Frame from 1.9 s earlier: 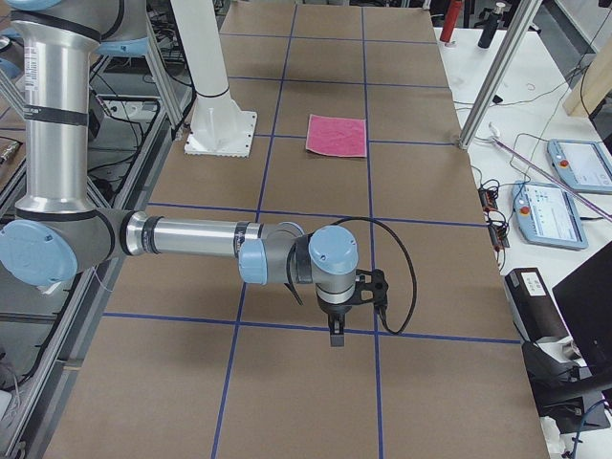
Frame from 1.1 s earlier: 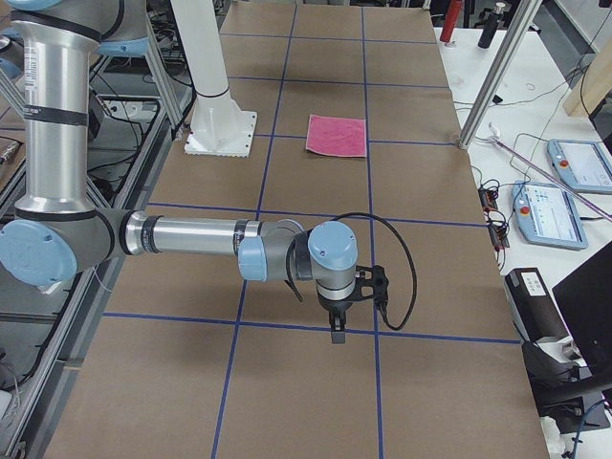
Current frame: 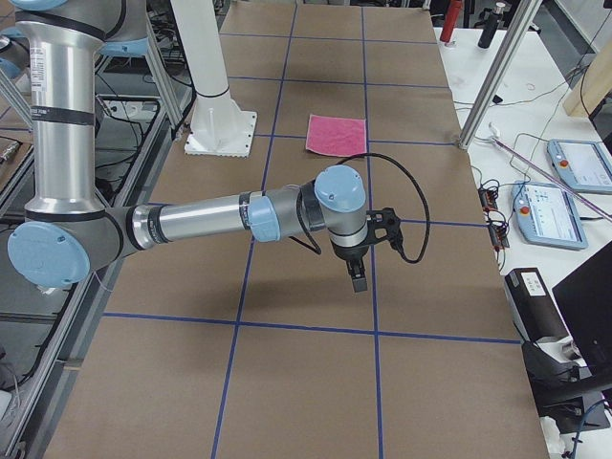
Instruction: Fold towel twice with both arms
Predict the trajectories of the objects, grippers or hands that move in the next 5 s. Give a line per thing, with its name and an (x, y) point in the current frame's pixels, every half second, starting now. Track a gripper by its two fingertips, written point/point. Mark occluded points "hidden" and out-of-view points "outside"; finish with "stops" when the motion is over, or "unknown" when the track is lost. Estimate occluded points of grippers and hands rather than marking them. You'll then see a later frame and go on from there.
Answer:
robot's left gripper: outside outside (353, 23)/(351, 27) (344, 47)/(346, 49) (335, 74)/(341, 74) (327, 99)/(336, 100) (322, 109)/(330, 111) (317, 112)/(325, 114) (315, 112)/(322, 115) (314, 115)/(320, 117) (314, 117)/(318, 119)
robot's right gripper: (352, 253)/(360, 286) (353, 220)/(358, 250) (352, 181)/(350, 209) (348, 151)/(341, 175) (341, 131)/(328, 152) (337, 125)/(322, 143) (333, 129)/(319, 146) stops

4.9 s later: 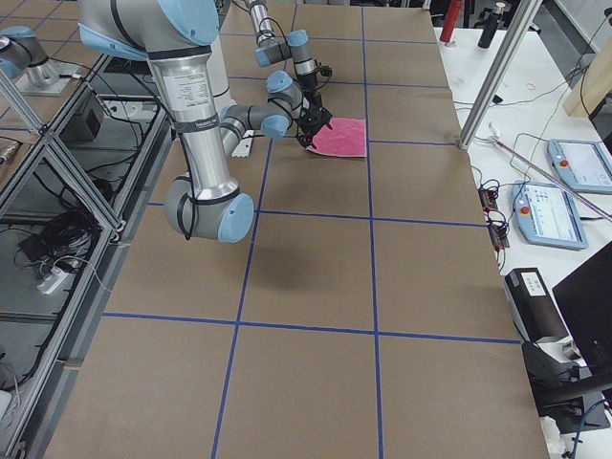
pink and grey towel: (337, 136) (337, 136) (337, 136) (337, 136) (337, 136) (337, 136) (337, 136) (333, 134) (326, 131) stops
robot's left gripper: (314, 116)/(319, 119) (312, 117)/(317, 119) (311, 119)/(314, 121) (313, 120)/(314, 120) (314, 120)/(314, 120) (314, 120)/(314, 120) (314, 120)/(314, 120) (314, 119)/(314, 119) (310, 109)/(310, 109) (301, 101)/(301, 101) (301, 105)/(301, 105)
robot's right gripper: (331, 130)/(316, 148) (331, 131)/(316, 148) (330, 131)/(316, 149) (325, 133)/(311, 150) (319, 142)/(306, 157) (314, 146)/(303, 158) (310, 149)/(306, 153) (308, 149)/(308, 149) (307, 137)/(307, 137) (296, 131)/(296, 131) (305, 138)/(305, 138)

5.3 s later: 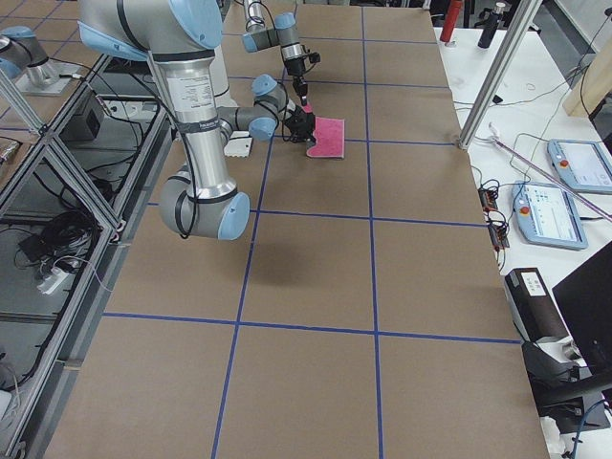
robot's left gripper: (305, 108)/(305, 108) (314, 109)/(314, 109) (322, 111)/(322, 111) (329, 111)/(329, 111) (331, 115)/(331, 115) (333, 116)/(333, 116) (334, 117)/(334, 117) (332, 115)/(337, 117) (329, 110)/(335, 113) (324, 105)/(329, 108) (321, 108)/(328, 112)
robot's right gripper: (315, 141)/(315, 141) (323, 144)/(323, 144) (324, 144)/(324, 145) (326, 144)/(326, 144) (332, 143)/(332, 143) (336, 145)/(336, 145) (337, 145)/(337, 145) (342, 142)/(338, 147) (350, 133)/(338, 151) (357, 142)/(350, 161) (367, 167)/(367, 188)

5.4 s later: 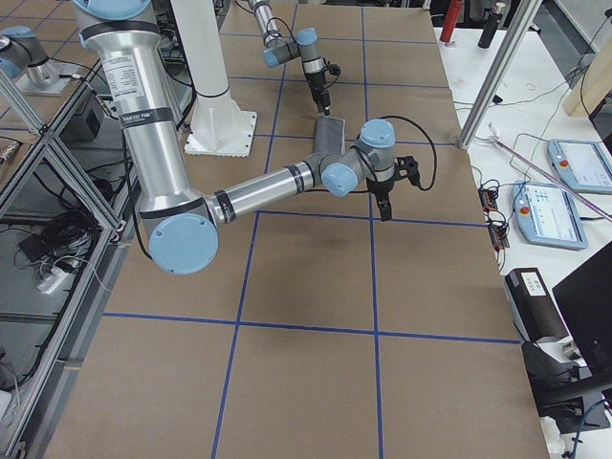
pink and grey towel: (330, 138) (330, 138) (330, 138) (330, 138) (330, 138) (330, 138) (330, 138) (330, 138) (331, 127) (332, 119) (332, 118)
robot's left gripper: (321, 114)/(327, 117) (321, 116)/(326, 119) (320, 116)/(325, 119) (319, 118)/(324, 120) (319, 119)/(322, 121) (319, 119)/(322, 120) (320, 119)/(321, 120) (322, 117)/(322, 117) (328, 108)/(328, 108) (331, 96)/(331, 96) (332, 96)/(332, 96)
robot's right gripper: (379, 198)/(386, 221) (395, 238)/(405, 265) (393, 269)/(401, 301) (384, 286)/(389, 320) stops

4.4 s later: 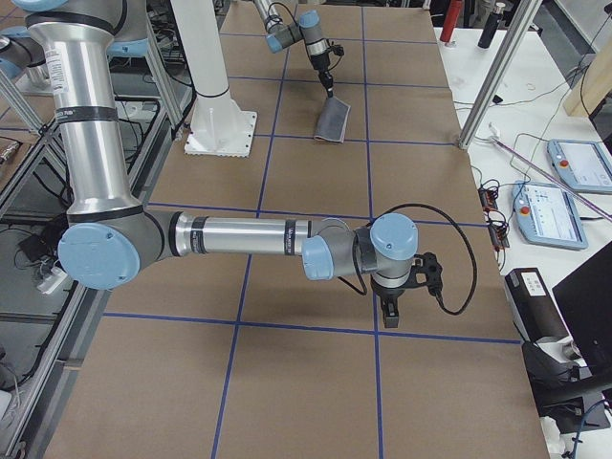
robot's left gripper: (330, 98)/(330, 98) (332, 95)/(332, 95) (335, 103)/(335, 103) (335, 111)/(335, 111) (326, 120)/(326, 120) (325, 127)/(325, 127) (324, 124)/(326, 127) (330, 111)/(331, 117) (340, 71)/(337, 81) (351, 22)/(346, 33) outside/(336, 8)
robot's right gripper: (384, 286)/(388, 320) (383, 286)/(388, 320) (384, 286)/(389, 320) (384, 286)/(388, 320) (383, 287)/(388, 321) (383, 287)/(388, 321) (383, 287)/(387, 321) (375, 294)/(378, 329) (361, 306)/(362, 341) (353, 312)/(353, 346) (353, 311)/(353, 346)

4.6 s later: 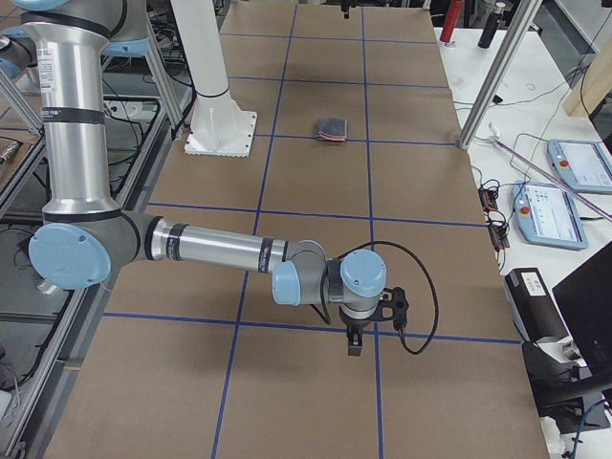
robot's left gripper: (351, 12)/(345, 22) outside/(334, 6) outside/(330, 0) outside stops

